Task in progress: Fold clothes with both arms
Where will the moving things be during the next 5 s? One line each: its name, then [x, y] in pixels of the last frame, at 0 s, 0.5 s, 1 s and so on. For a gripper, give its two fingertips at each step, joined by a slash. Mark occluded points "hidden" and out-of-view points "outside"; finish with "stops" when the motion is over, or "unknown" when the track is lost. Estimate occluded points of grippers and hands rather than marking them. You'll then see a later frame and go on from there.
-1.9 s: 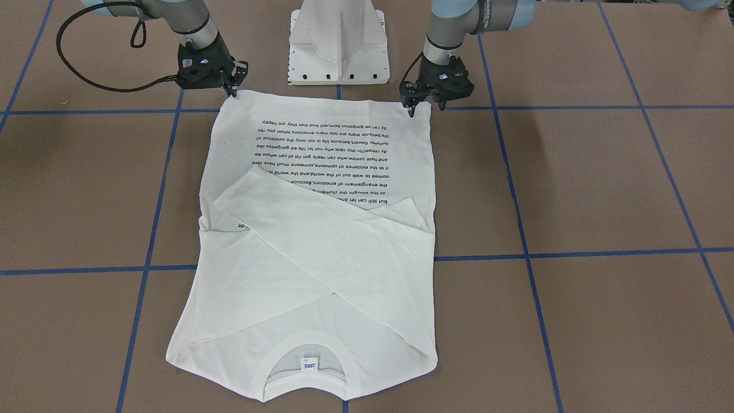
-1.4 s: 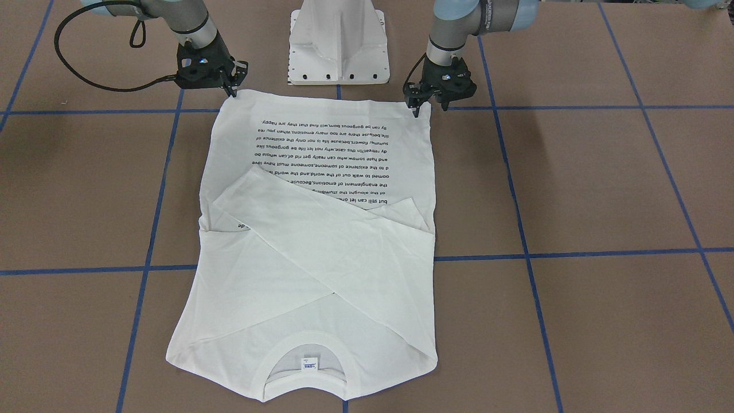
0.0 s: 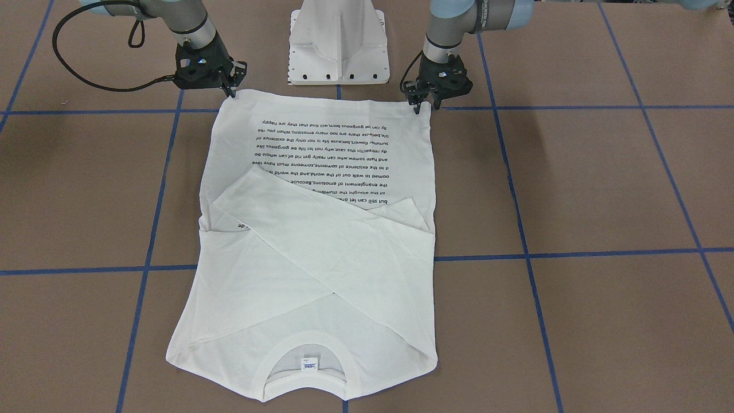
white printed T-shirt: [314, 247] [314, 246] [314, 246] [321, 232] [332, 209] [343, 185] [347, 182] [349, 184] [351, 185] [352, 196] [353, 203]
robot's left gripper: [435, 109]/[415, 113] [431, 110]/[417, 113] [423, 108]/[420, 109] [420, 93]/[419, 94] [425, 66]/[423, 66] [433, 31]/[431, 31] [429, 9]/[427, 10] [434, 28]/[433, 28] [454, 58]/[452, 59] [465, 84]/[463, 84] [465, 115]/[463, 115]
robot's right gripper: [233, 95]/[232, 95] [233, 95]/[232, 95] [232, 96]/[231, 96] [233, 92]/[232, 93] [236, 72]/[234, 72] [239, 45]/[238, 45] [241, 30]/[240, 30] [242, 52]/[241, 52] [244, 78]/[242, 78] [228, 100]/[227, 100] [235, 119]/[233, 119]

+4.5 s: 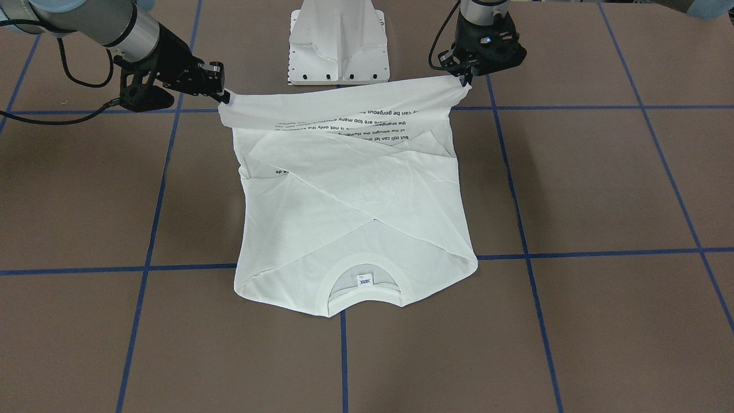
white printed T-shirt: [352, 196] [353, 203] [354, 211] [354, 217] [354, 221] [353, 224] stops
robot's left gripper: [465, 83]/[463, 84] [465, 114]/[463, 115] [477, 132]/[476, 132] [477, 152]/[476, 152] [481, 187]/[480, 188] [484, 213]/[482, 213] [487, 226]/[485, 226] [494, 231]/[492, 232] [495, 234]/[493, 234] [489, 234]/[488, 235] [488, 235]/[487, 235]
robot's right gripper: [228, 99]/[227, 99] [235, 119]/[233, 119] [228, 141]/[227, 141] [229, 173]/[228, 173] [237, 206]/[235, 206] [238, 230]/[236, 229] [232, 246]/[230, 245] [229, 251]/[227, 251] [231, 255]/[229, 255] [237, 263]/[235, 263] [244, 263]/[242, 263]

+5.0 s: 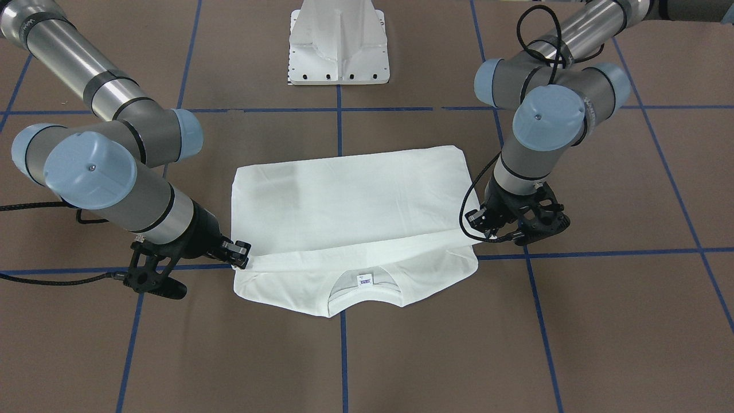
white printed T-shirt: [354, 227] [354, 227] [354, 227] [354, 227] [354, 227] [354, 227] [354, 227] [354, 227] [351, 226] [329, 215] [295, 197]
robot's left gripper: [488, 235]/[487, 236] [487, 238]/[486, 239] [499, 234]/[471, 243] [509, 232]/[470, 244] stops
robot's right gripper: [244, 263]/[242, 263] [245, 262]/[242, 262] [257, 260]/[238, 257] [251, 242]/[213, 239] [254, 205]/[218, 205] [260, 175]/[224, 175] [265, 169]/[230, 168] [255, 171]/[234, 170] [241, 170]/[241, 170] [212, 166]/[212, 166] [176, 128]/[175, 128]

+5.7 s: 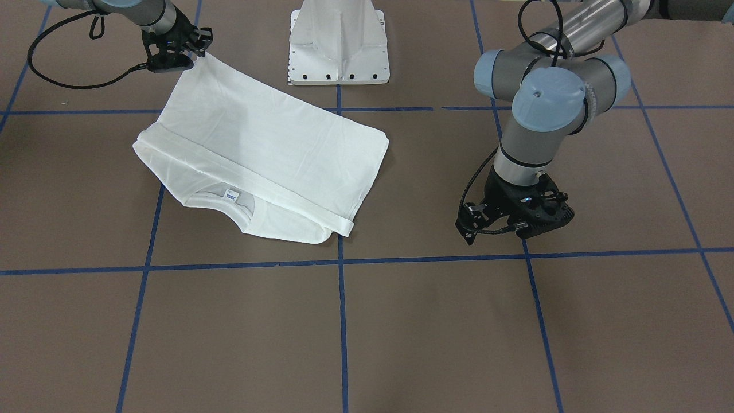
robot's left gripper: [509, 229]/[469, 241] [502, 225]/[462, 237] [452, 187]/[413, 194] [411, 134]/[375, 139] [389, 115]/[356, 122] [386, 124]/[356, 131] [384, 132]/[360, 137] [387, 140]/[366, 146] [384, 142]/[365, 148] [374, 142]/[368, 144] [380, 153]/[379, 154]
robot's right gripper: [204, 50]/[204, 50] [236, 39]/[220, 42] [256, 64]/[221, 71] [234, 91]/[197, 99] [224, 99]/[185, 109] [225, 98]/[186, 109] [224, 100]/[185, 110] [223, 102]/[184, 112] [220, 103]/[182, 113] stops

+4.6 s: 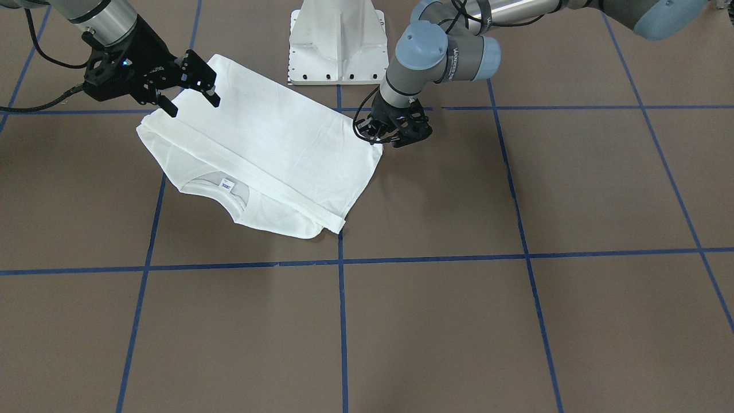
white printed T-shirt: [263, 155] [279, 159] [300, 180] [315, 202] [317, 224] [319, 239] [321, 242] stops
robot's left gripper: [373, 142]/[369, 143] [385, 161]/[384, 161] [404, 198]/[403, 198] [416, 246]/[415, 246] [401, 294]/[400, 294] [393, 319]/[392, 319] [395, 323]/[386, 323] [422, 327]/[381, 330] [449, 307]/[406, 310] [481, 239]/[441, 240] [488, 211]/[449, 210]
robot's right gripper: [217, 105]/[178, 114] [216, 106]/[177, 115] [216, 107]/[177, 116] [214, 110]/[174, 119] [213, 111]/[174, 120] [214, 112]/[174, 121] [214, 112]/[174, 121] [219, 112]/[179, 121] [248, 114]/[208, 124] [297, 126]/[257, 134] [310, 132]/[274, 142]

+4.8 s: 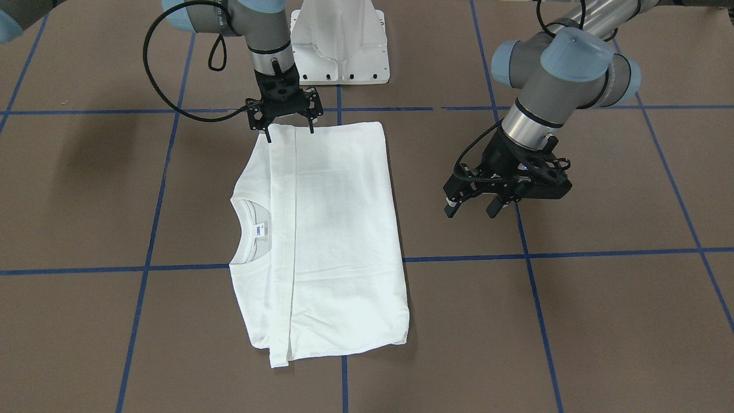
robot's left gripper: [487, 217]/[448, 216] [486, 210]/[447, 209] [484, 211]/[446, 210] [480, 211]/[442, 210] [475, 211]/[437, 209] [468, 211]/[429, 209] stops
robot's right gripper: [309, 132]/[271, 141] [305, 132]/[270, 141] [299, 132]/[265, 142] [298, 135]/[265, 144] [291, 141]/[257, 151] [261, 148]/[225, 157] [233, 146]/[195, 155] [270, 148]/[232, 159] [286, 143]/[250, 155] stops

